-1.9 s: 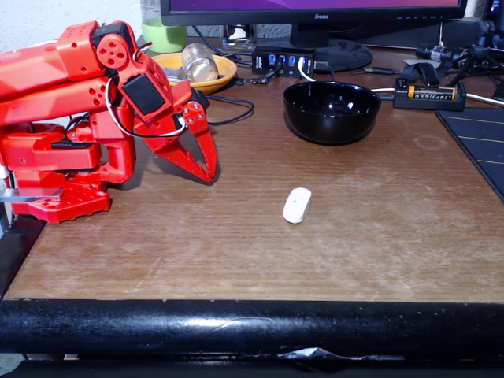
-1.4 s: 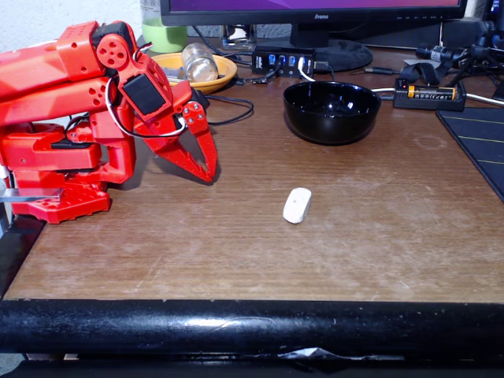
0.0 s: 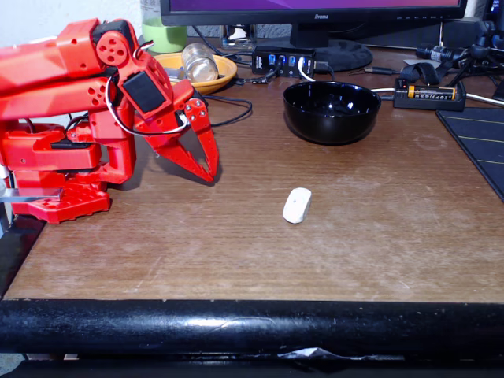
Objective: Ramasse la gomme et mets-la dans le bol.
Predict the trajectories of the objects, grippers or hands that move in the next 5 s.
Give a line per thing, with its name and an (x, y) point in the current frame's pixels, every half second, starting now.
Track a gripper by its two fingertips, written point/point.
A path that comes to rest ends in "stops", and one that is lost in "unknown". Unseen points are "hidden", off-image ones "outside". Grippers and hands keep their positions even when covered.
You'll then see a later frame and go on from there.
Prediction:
red robot gripper: (210, 181)/(213, 176) (213, 153)/(219, 147) (218, 127)/(227, 118) (225, 122)/(237, 113) (234, 124)/(257, 117) (244, 127)/(276, 120) (247, 140)/(288, 135) (247, 160)/(293, 158) (251, 174)/(304, 171) (259, 182)/(317, 177) (262, 192)/(318, 187)

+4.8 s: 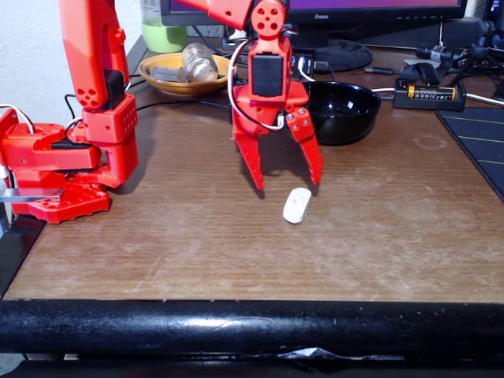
white eraser: (297, 206) (297, 206) (297, 206) (296, 206) (289, 203) (264, 190) (238, 113) (237, 85) (264, 75) (294, 70) (316, 61)
red robot gripper: (261, 189)/(317, 184) (264, 196)/(319, 191) (268, 203)/(322, 198) (265, 212)/(316, 209) (262, 210)/(304, 207) (249, 198)/(278, 195) (227, 124)/(251, 115) (227, 96)/(248, 85) (253, 87)/(273, 74) (284, 81)/(303, 68) (306, 72)/(325, 59)

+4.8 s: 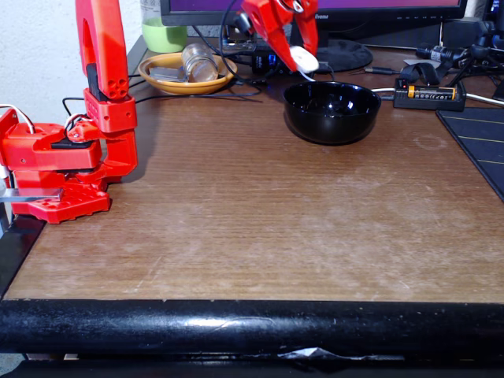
white eraser: (303, 60) (335, 62) (343, 82) (353, 86) (352, 87) (347, 86) hidden hidden hidden hidden hidden
red robot gripper: (294, 71)/(312, 57) (325, 74)/(344, 61) (333, 93)/(352, 80) (343, 96)/(361, 83) (342, 97)/(360, 84) (337, 96)/(354, 83) (335, 96)/(348, 87) (323, 87)/(327, 83) (308, 67)/(312, 63) (269, 87)/(274, 83) (233, 108)/(236, 103)

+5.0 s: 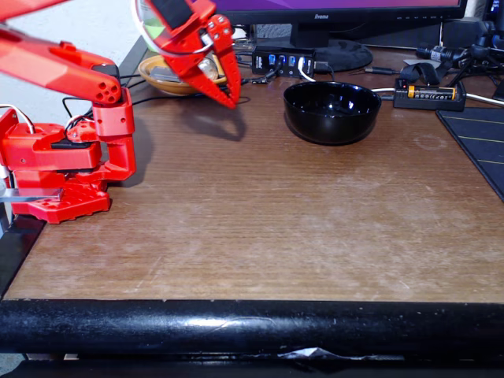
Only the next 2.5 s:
red robot gripper: (233, 108)/(236, 103) (217, 120)/(220, 116) (206, 130)/(209, 125) (204, 153)/(207, 148) (203, 166)/(206, 161) (203, 166)/(206, 161)

